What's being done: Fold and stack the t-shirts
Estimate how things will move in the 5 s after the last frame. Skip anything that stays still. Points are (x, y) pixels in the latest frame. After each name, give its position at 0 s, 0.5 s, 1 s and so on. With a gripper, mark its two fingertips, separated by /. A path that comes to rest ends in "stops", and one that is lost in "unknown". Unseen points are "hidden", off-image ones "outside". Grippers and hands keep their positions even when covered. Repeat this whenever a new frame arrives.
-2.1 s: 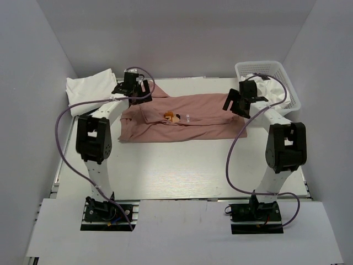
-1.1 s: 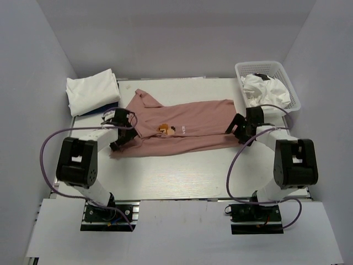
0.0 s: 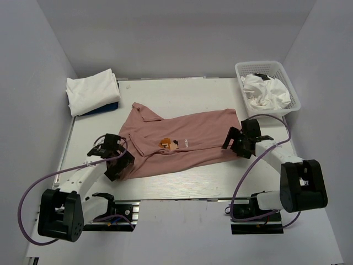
pink t-shirt: (176, 143) (175, 145) (176, 145) (176, 145) (176, 145) (176, 145) (176, 145) (176, 145) (176, 144) (176, 145) (174, 150)
robot's left gripper: (119, 176)/(131, 163) (109, 180)/(121, 166) (114, 160)/(127, 147) (143, 155)/(159, 147) (148, 152)/(161, 147) (152, 126)/(168, 122) (139, 149)/(156, 144) (153, 141)/(169, 137) (151, 133)/(168, 131) (134, 157)/(151, 152) (128, 172)/(144, 162)
robot's right gripper: (223, 148)/(238, 154) (228, 145)/(242, 154) (227, 145)/(241, 152) (224, 143)/(239, 149) (224, 143)/(239, 149) (224, 144)/(239, 150) (222, 145)/(236, 151) (220, 144)/(235, 150) (221, 144)/(235, 150) (220, 149)/(234, 154) (221, 154)/(236, 160)

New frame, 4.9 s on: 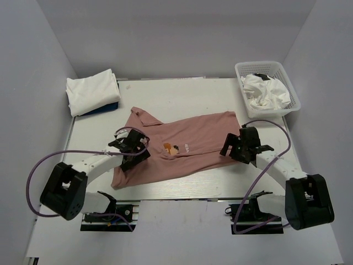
pink t-shirt: (174, 149) (174, 153) (174, 153) (174, 153) (174, 153) (174, 153) (174, 153) (174, 154) (175, 155) (178, 156) (181, 158)
robot's left gripper: (130, 167)/(145, 158) (126, 139)/(142, 128) (118, 122)/(131, 112) (121, 115)/(133, 107) (130, 112)/(130, 112) (129, 113)/(129, 113) (126, 107)/(126, 107) (128, 118)/(128, 118) (128, 124)/(128, 124) (128, 141)/(128, 141) (127, 149)/(127, 149)
robot's right gripper: (221, 153)/(236, 158) (218, 135)/(234, 139) (212, 120)/(227, 126) (214, 120)/(229, 125) (215, 121)/(231, 126) (218, 112)/(233, 116) (218, 108)/(233, 112) (224, 113)/(235, 116) (230, 116)/(230, 116) stops

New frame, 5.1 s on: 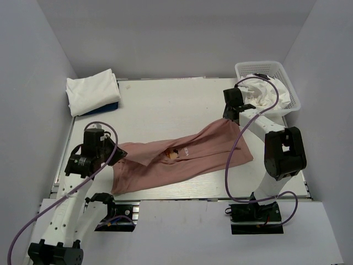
pink t-shirt: (181, 158) (182, 161) (181, 162) (182, 161) (180, 158) (177, 150) (175, 141) (176, 138) stops
robot's left gripper: (126, 153)/(126, 153) (135, 186)/(135, 186) (130, 178)/(142, 165) (133, 166)/(145, 154) (131, 162)/(144, 150) (127, 148)/(141, 138) (144, 101)/(156, 93) (166, 91)/(175, 83) (182, 91)/(192, 88) (172, 71)/(186, 68) (147, 169)/(162, 163)
robot's right gripper: (231, 115)/(231, 115) (232, 122)/(232, 122) (232, 125)/(232, 125) (234, 120)/(235, 120) (242, 131)/(257, 140) (213, 127)/(226, 130) (199, 153)/(214, 154) (188, 191)/(200, 183) (178, 201)/(185, 188) (174, 184)/(183, 171) (191, 189)/(204, 182)

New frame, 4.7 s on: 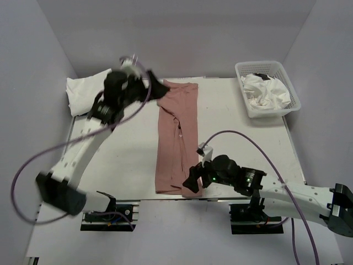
pink t-shirt: (178, 139) (178, 139) (178, 139) (178, 133) (177, 122) (177, 119) (176, 116) (176, 116) (176, 116) (176, 114) (177, 112)
robot's left gripper: (155, 92)/(170, 89) (148, 183)/(160, 177) (160, 190)/(163, 189) (165, 182)/(165, 182) (165, 144)/(165, 144) (161, 124)/(161, 124) (165, 118)/(165, 118) (152, 116)/(168, 112) (133, 139)/(150, 133) (128, 141)/(145, 134) (137, 136)/(154, 131)
robot's right gripper: (182, 184)/(194, 174) (192, 192)/(205, 185) (194, 193)/(199, 190) (195, 182)/(195, 182) (191, 141)/(191, 141) (192, 121)/(192, 121) (194, 117)/(194, 117) (186, 116)/(200, 112) (169, 123)/(181, 116) (165, 107)/(178, 100) (174, 112)/(189, 107)

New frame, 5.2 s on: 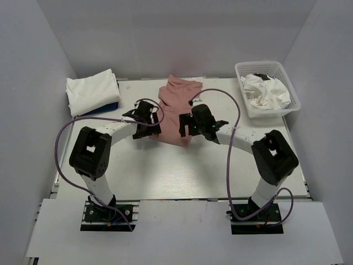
pink t-shirt: (177, 112) (177, 112) (178, 112) (177, 123) (176, 133) (175, 130) (174, 125) (173, 123) (172, 126) (169, 135) (169, 134)
robot's left gripper: (142, 136)/(157, 133) (155, 136)/(156, 136) (156, 139)/(157, 139) (159, 149)/(160, 149) (158, 140)/(159, 140) (158, 114)/(159, 114) (160, 105)/(173, 100) (159, 107)/(175, 103) (157, 133)/(172, 131) (150, 138)/(166, 136) (143, 122)/(157, 118)
robot's right gripper: (180, 131)/(194, 128) (179, 148)/(192, 146) (183, 145)/(184, 145) (189, 149)/(189, 149) (191, 146)/(191, 146) (192, 126)/(192, 126) (188, 105)/(199, 108) (183, 115)/(194, 115) (178, 139)/(188, 139) (182, 144)/(194, 141) (180, 123)/(195, 121)

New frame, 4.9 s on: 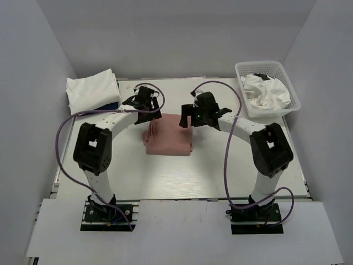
pink t-shirt: (169, 135) (168, 134) (168, 132) (168, 132) (170, 132) (169, 128) (148, 114) (124, 91) (113, 83) (104, 86) (97, 88)
robot's left gripper: (142, 121)/(157, 117) (150, 121)/(150, 121) (144, 120)/(156, 116) (141, 128)/(157, 123) (155, 130)/(160, 129) (158, 126)/(159, 126) (137, 104)/(138, 104) (114, 77)/(115, 77) (100, 67)/(101, 67) (81, 85)/(83, 85) (72, 86)/(76, 85)
robot's right gripper: (180, 124)/(194, 122) (185, 121)/(191, 121) (183, 120)/(189, 120) (183, 118)/(193, 118) (190, 124)/(201, 123) (200, 125)/(213, 125) (205, 125)/(217, 125) (203, 124)/(216, 123) (201, 121)/(213, 121) (200, 117)/(213, 116) (199, 118)/(211, 117)

